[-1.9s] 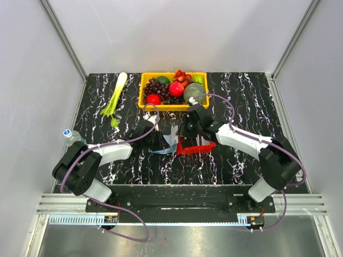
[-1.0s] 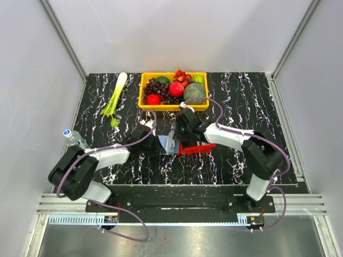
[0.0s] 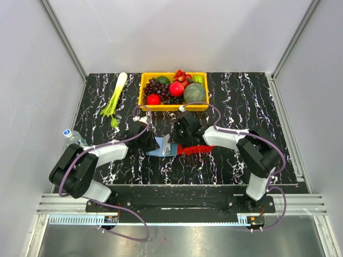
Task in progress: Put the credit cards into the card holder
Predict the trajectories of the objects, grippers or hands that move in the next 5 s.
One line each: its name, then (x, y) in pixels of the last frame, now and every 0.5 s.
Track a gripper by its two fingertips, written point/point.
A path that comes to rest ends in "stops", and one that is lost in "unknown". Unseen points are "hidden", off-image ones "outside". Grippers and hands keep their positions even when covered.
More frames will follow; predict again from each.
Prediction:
robot's left gripper: (157, 147)/(158, 147) (153, 152)/(154, 151) (154, 150)/(155, 150) (153, 151)/(155, 150) (150, 150)/(155, 148) stops
robot's right gripper: (169, 141)/(169, 141) (168, 140)/(168, 140) (164, 137)/(164, 137) (166, 144)/(166, 144) stops

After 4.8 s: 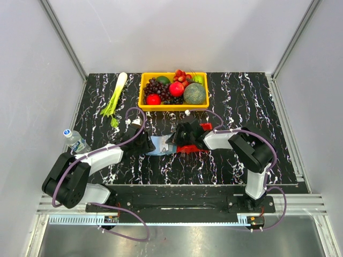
silver credit card: (166, 143) (165, 143) (160, 144) (159, 145) (158, 145) (157, 145) (156, 146) (154, 146) stops
red plastic bin: (195, 139) (195, 139) (195, 139) (195, 139) (195, 139) (195, 139) (195, 139) (195, 139) (195, 139) (199, 138) (204, 138)
robot's left gripper: (148, 150)/(154, 148) (148, 150)/(154, 148) (148, 150)/(154, 148) (148, 149)/(154, 148) (149, 149)/(155, 147) (149, 149)/(155, 147) (146, 155)/(152, 153) (144, 145)/(151, 142) (161, 135)/(168, 134) (164, 138)/(172, 137) (169, 136)/(177, 135)
robot's right gripper: (167, 142)/(167, 142) (165, 142)/(165, 142) (162, 143)/(162, 143) (160, 144)/(162, 145) (159, 146)/(162, 146) (158, 146)/(161, 147) (154, 144)/(158, 145) (167, 125)/(172, 126) (194, 136)/(198, 137) (210, 133)/(215, 133) (204, 133)/(211, 133)

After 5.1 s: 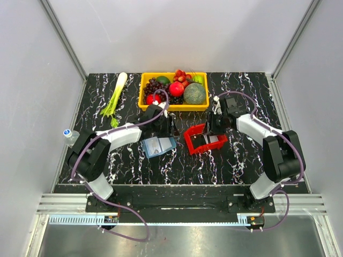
robot's left gripper: (172, 135)/(179, 135) (179, 140)/(186, 139) (185, 141)/(190, 141) stops
robot's right gripper: (203, 134)/(209, 134) (199, 137)/(205, 137) (199, 137)/(202, 137) (197, 133)/(197, 133) (194, 135)/(195, 135) (196, 136)/(196, 136) (197, 135)/(197, 135) (191, 138)/(192, 138) (190, 138)/(191, 138) (190, 137)/(191, 137) (187, 135)/(187, 135)

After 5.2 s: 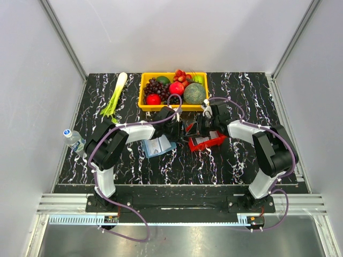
robot's right gripper: (186, 135)/(187, 135) (191, 135)/(195, 136) (191, 136)/(195, 137) (192, 135)/(192, 135) (193, 134)/(193, 134) (197, 135)/(197, 135) (193, 135)/(197, 136) (194, 135)/(198, 135) stops

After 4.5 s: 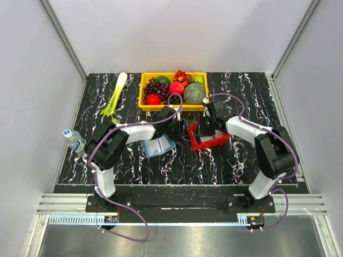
robot's right gripper: (195, 135)/(199, 135) (196, 134)/(200, 134) (197, 133)/(201, 134) (196, 133)/(200, 134) (196, 134)/(200, 134) (197, 135)/(200, 135) (197, 134)/(201, 135) (198, 134)/(202, 135) (200, 134)/(203, 135) (202, 133)/(206, 133) (205, 132)/(205, 132)

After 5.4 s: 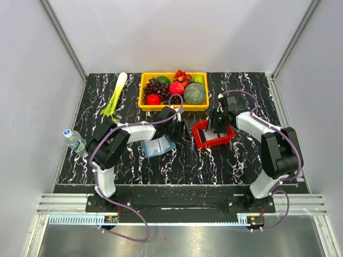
robot's right gripper: (207, 130)/(214, 132) (205, 128)/(212, 130) (199, 134)/(201, 134) (196, 130)/(201, 132) (194, 133)/(199, 135) (196, 133)/(197, 133) (194, 133)/(196, 133) (194, 133)/(194, 133) (198, 132)/(203, 132) (206, 127)/(215, 126) (210, 128)/(211, 128)

